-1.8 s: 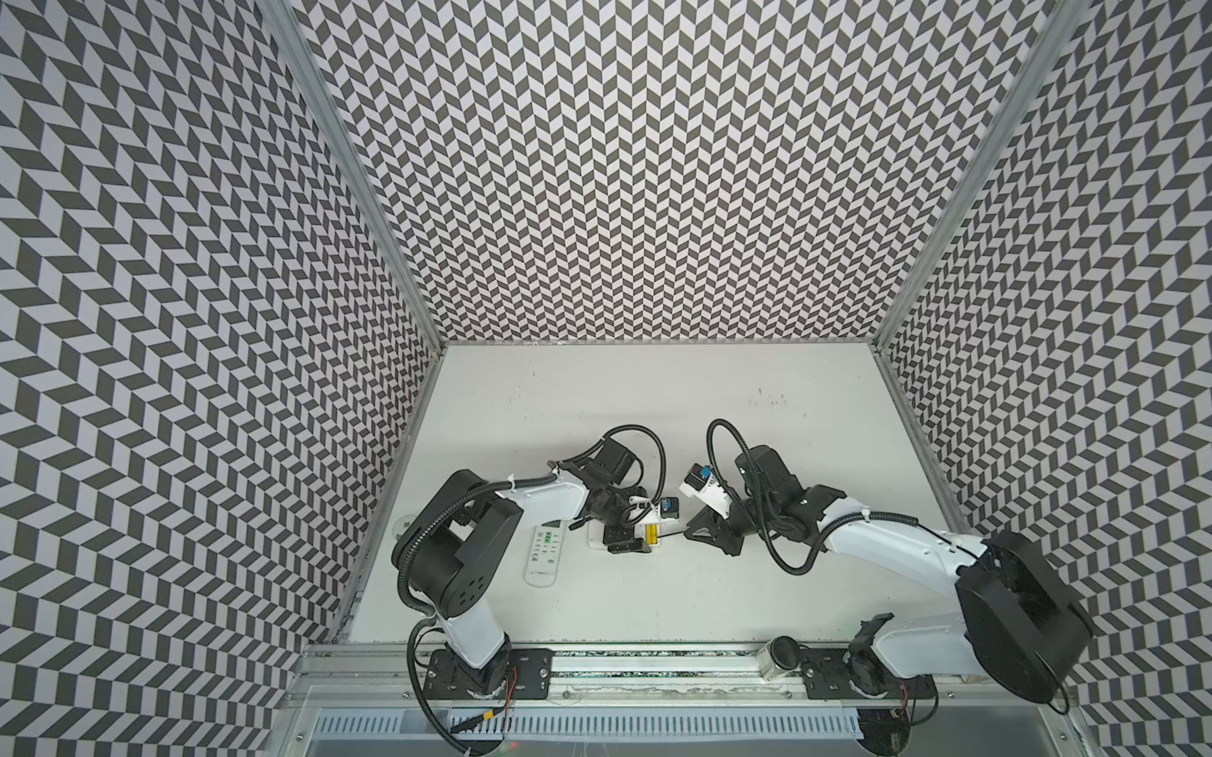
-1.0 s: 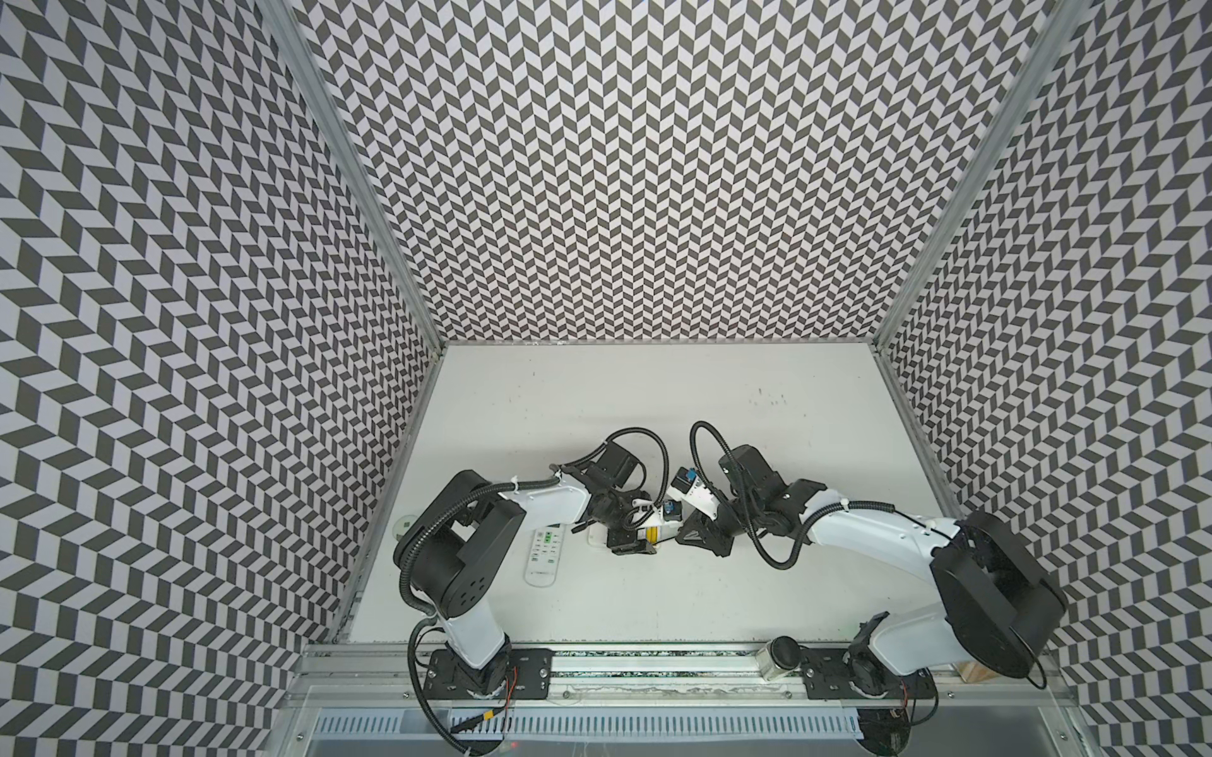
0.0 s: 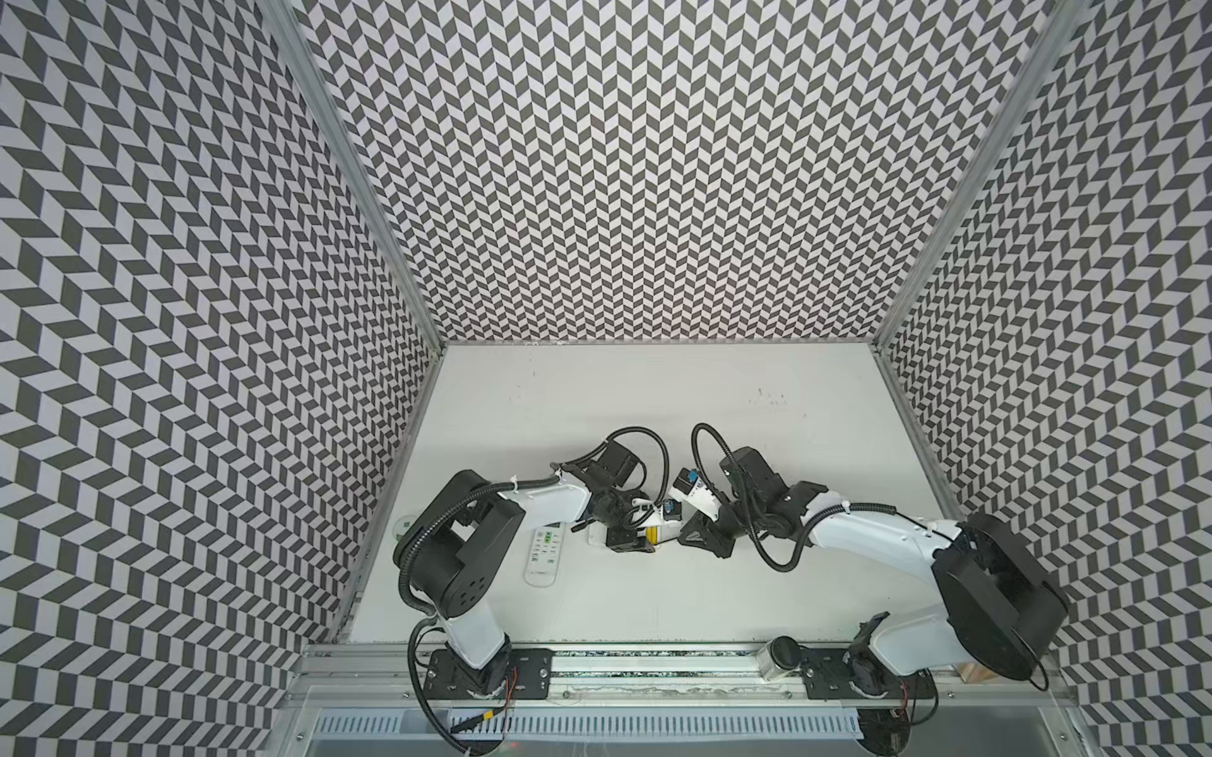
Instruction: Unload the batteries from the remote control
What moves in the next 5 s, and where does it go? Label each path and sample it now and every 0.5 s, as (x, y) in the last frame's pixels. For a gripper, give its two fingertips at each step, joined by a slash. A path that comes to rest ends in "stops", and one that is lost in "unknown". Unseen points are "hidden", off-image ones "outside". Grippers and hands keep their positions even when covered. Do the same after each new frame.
small screwdriver: (687, 536) (686, 537) (686, 537) (686, 538) (685, 540) (684, 544) (686, 537) (698, 504) (704, 491) (714, 487) (720, 483)
robot's left gripper: (652, 523)/(651, 550) (652, 524)/(651, 549) (653, 524)/(651, 549) (653, 524)/(651, 549) (653, 524)/(651, 549) (653, 524)/(651, 548) (653, 523)/(652, 547) (653, 523)/(652, 548) (653, 516)/(652, 550) (655, 504)/(655, 540) (656, 497)/(656, 531)
robot's right gripper: (679, 541)/(682, 535) (680, 539)/(683, 533) (682, 540)/(684, 533) (680, 542)/(682, 535) (679, 542)/(682, 535) (679, 545)/(683, 538) (679, 542)/(683, 534) (690, 502)/(695, 496) (700, 492)/(706, 486) (710, 485)/(717, 479) (716, 485)/(722, 479)

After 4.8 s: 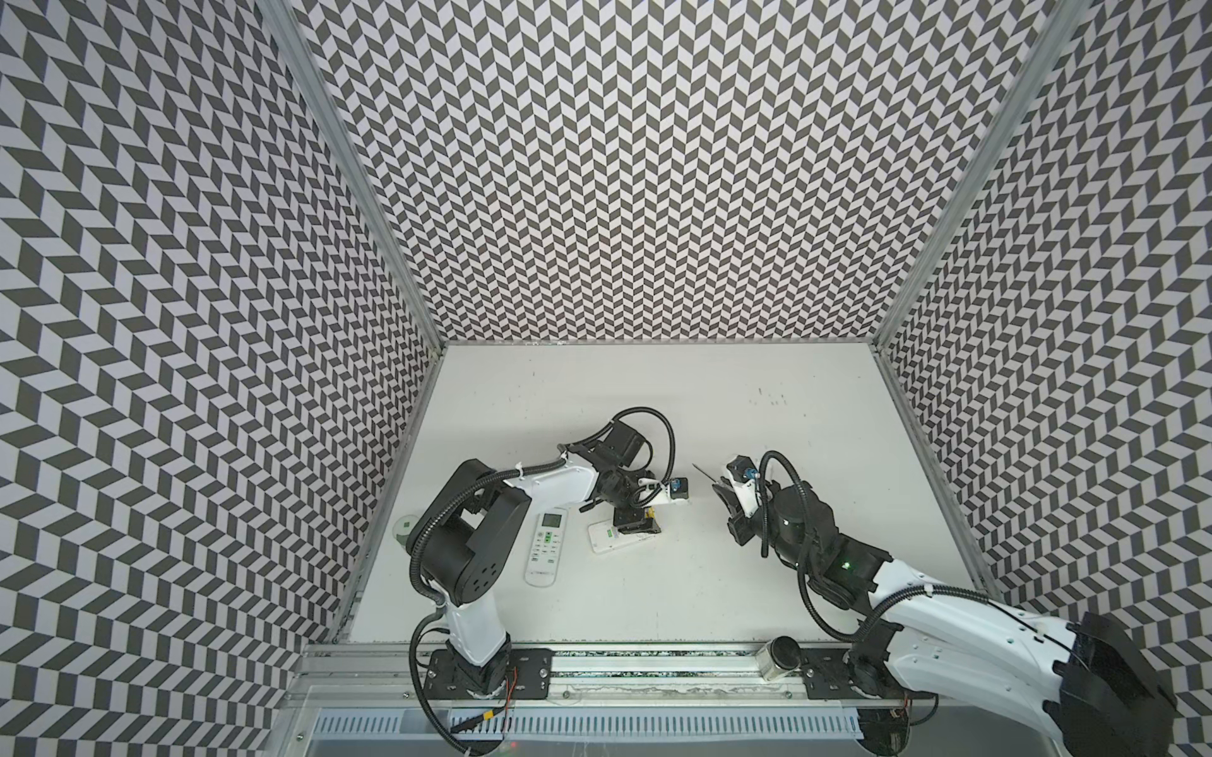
yellow battery: (650, 524) (650, 524) (650, 524) (650, 524) (649, 524) (648, 523) (648, 522) (648, 522) (648, 521) (650, 512) (665, 488)
robot's left gripper: (658, 500)/(658, 531) (653, 488)/(657, 521) (654, 492)/(658, 525) (650, 496)/(655, 526) (652, 503)/(655, 525) (651, 499)/(653, 509) (644, 492)/(647, 513) (644, 493)/(646, 513) (644, 501)/(645, 511) (649, 503)/(649, 506) (669, 477)/(670, 479)

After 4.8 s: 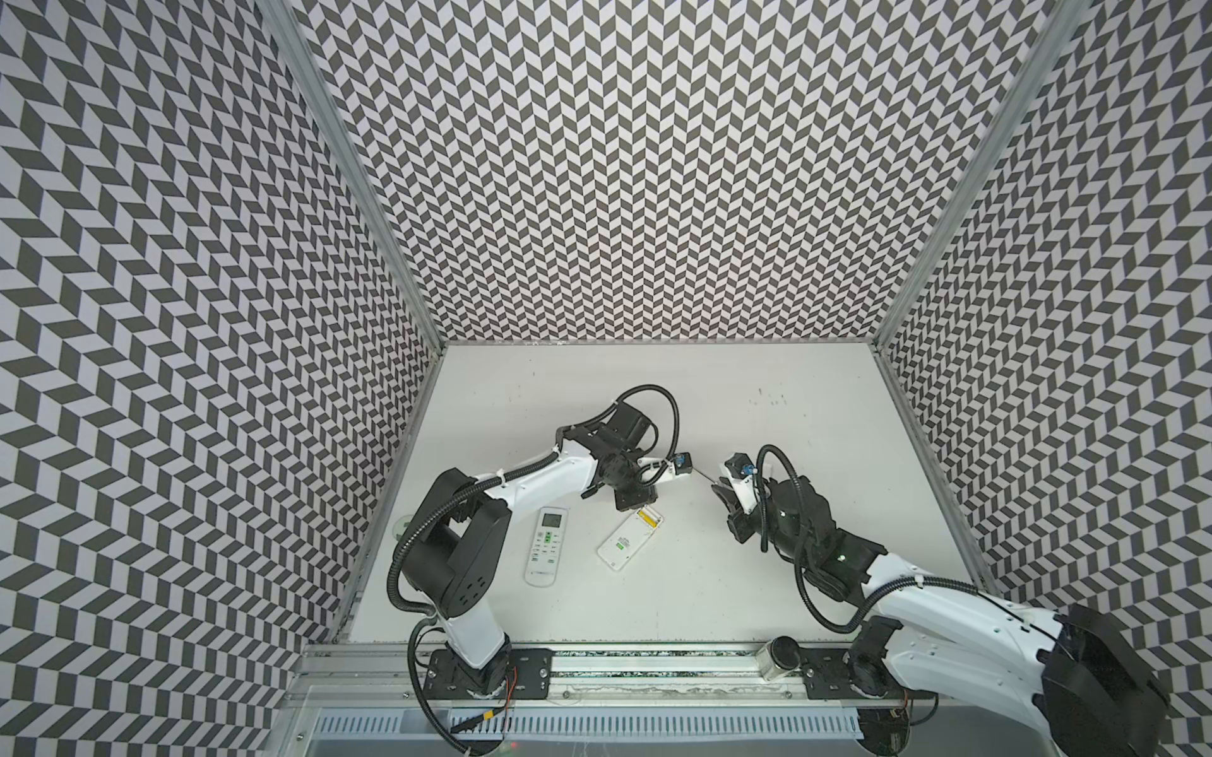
yellow battery: (651, 503) (686, 466) (714, 462) stops
small screwdriver: (718, 484) (763, 459) (786, 457) (788, 459) (786, 460) (784, 458) (782, 458) (776, 462) stops
robot's left gripper: (653, 492)/(654, 494) (689, 458)/(690, 460) (721, 449)/(722, 450) (722, 466)/(723, 468) (718, 470)/(720, 471) (710, 465)/(717, 472) (704, 455)/(720, 471) (681, 445)/(704, 481) (640, 494)/(659, 538) (632, 507)/(654, 549) (634, 515)/(651, 547)
robot's right gripper: (714, 485)/(720, 480) (759, 453)/(767, 450) (787, 459)/(795, 457) (786, 459)/(795, 457) (781, 460)/(789, 459) (782, 459)/(790, 457) (780, 460)/(787, 458) (773, 463)/(780, 461) stops

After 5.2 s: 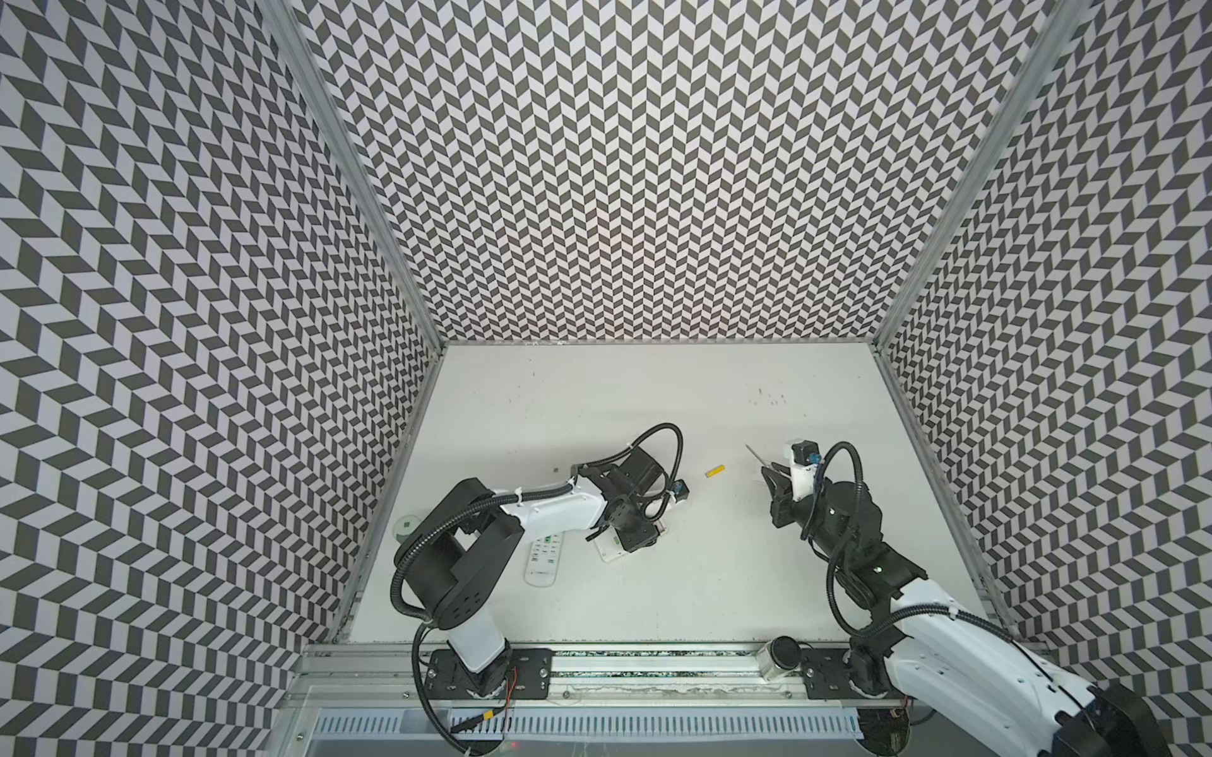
small screwdriver: (769, 467) (754, 467) (712, 462) (705, 473) (699, 483) (693, 492) stops
robot's left gripper: (640, 518)/(651, 540) (651, 515)/(655, 539) (648, 499)/(652, 523) stops
robot's right gripper: (763, 468)/(771, 466) (747, 467)/(754, 464) (706, 463)/(711, 460) (697, 491)/(701, 490) (688, 496)/(693, 495) (687, 497)/(692, 497) stops

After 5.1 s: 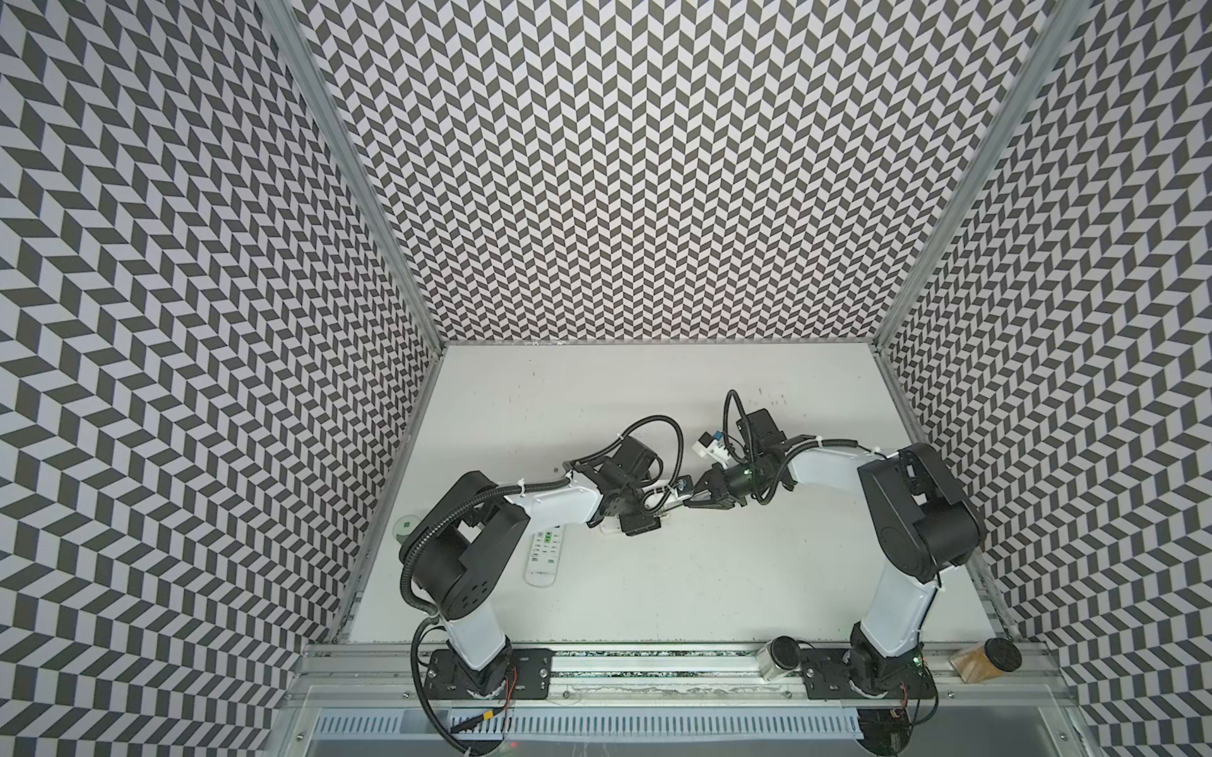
small screwdriver: (691, 500) (693, 498) (692, 495) (702, 481) (716, 466) (737, 450) (750, 450) (767, 451) (784, 469) stops
robot's left gripper: (651, 491)/(657, 522) (653, 481)/(661, 515) (650, 483)/(657, 511) (651, 489)/(655, 506) (650, 494)/(652, 501) (650, 493)/(651, 496) (681, 465)/(681, 467) (707, 453)/(708, 455) (710, 461)/(712, 463) (709, 457)/(711, 461) (703, 450)/(712, 462)
robot's right gripper: (684, 503)/(687, 504) (685, 500)/(688, 502) (684, 498)/(688, 499) (686, 496)/(689, 497) (712, 467)/(716, 468) (733, 450)/(737, 452) (748, 450)/(752, 452) (766, 450)/(771, 450) (782, 468)/(787, 468) stops

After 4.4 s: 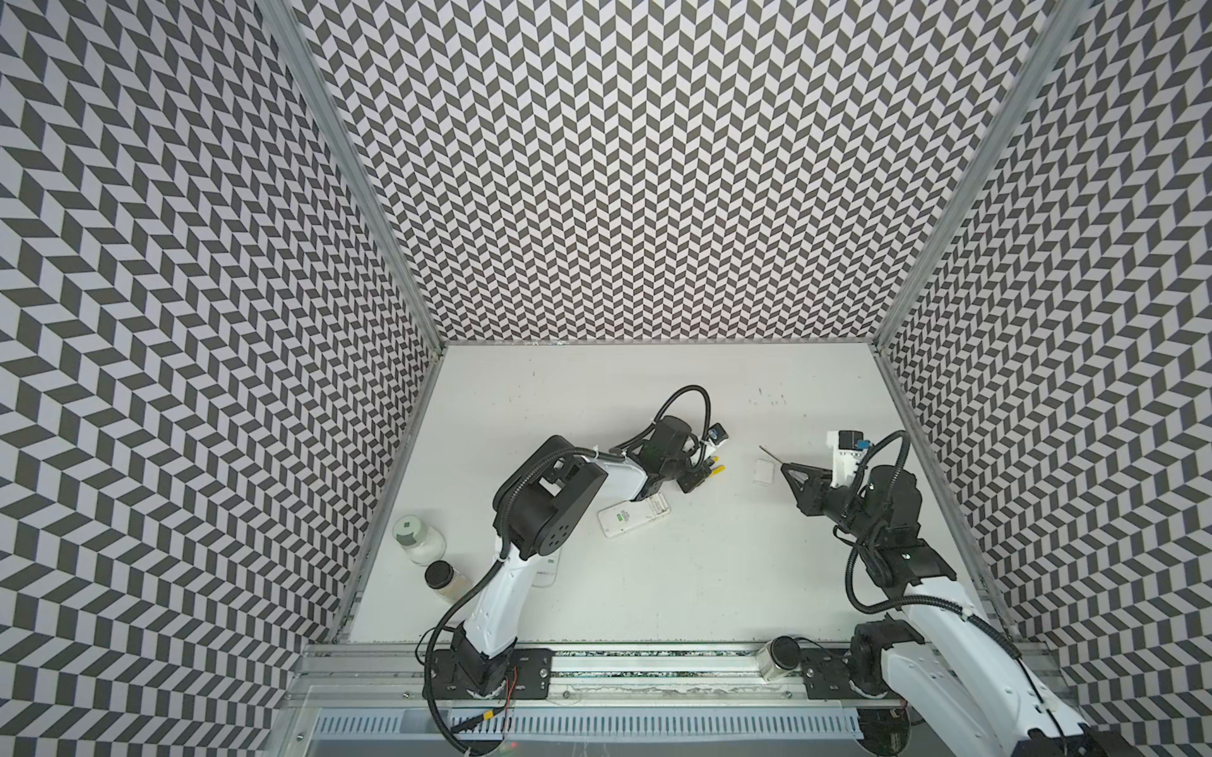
robot's left gripper: (710, 459)/(712, 461) (704, 451)/(712, 462) (714, 414)/(727, 431) (679, 399)/(705, 433) (659, 429)/(681, 470) (648, 461)/(662, 507) (640, 480)/(651, 528) (638, 491)/(647, 539) (638, 493)/(649, 538) (637, 495)/(652, 531) (641, 500)/(651, 521)
robot's right gripper: (783, 466)/(788, 466) (783, 466)/(789, 466) (787, 458)/(793, 460) (794, 461)/(800, 464) (796, 458)/(802, 461) (793, 458)/(801, 462) (791, 464)/(801, 470) (793, 446)/(814, 456) (797, 435)/(826, 447) stops

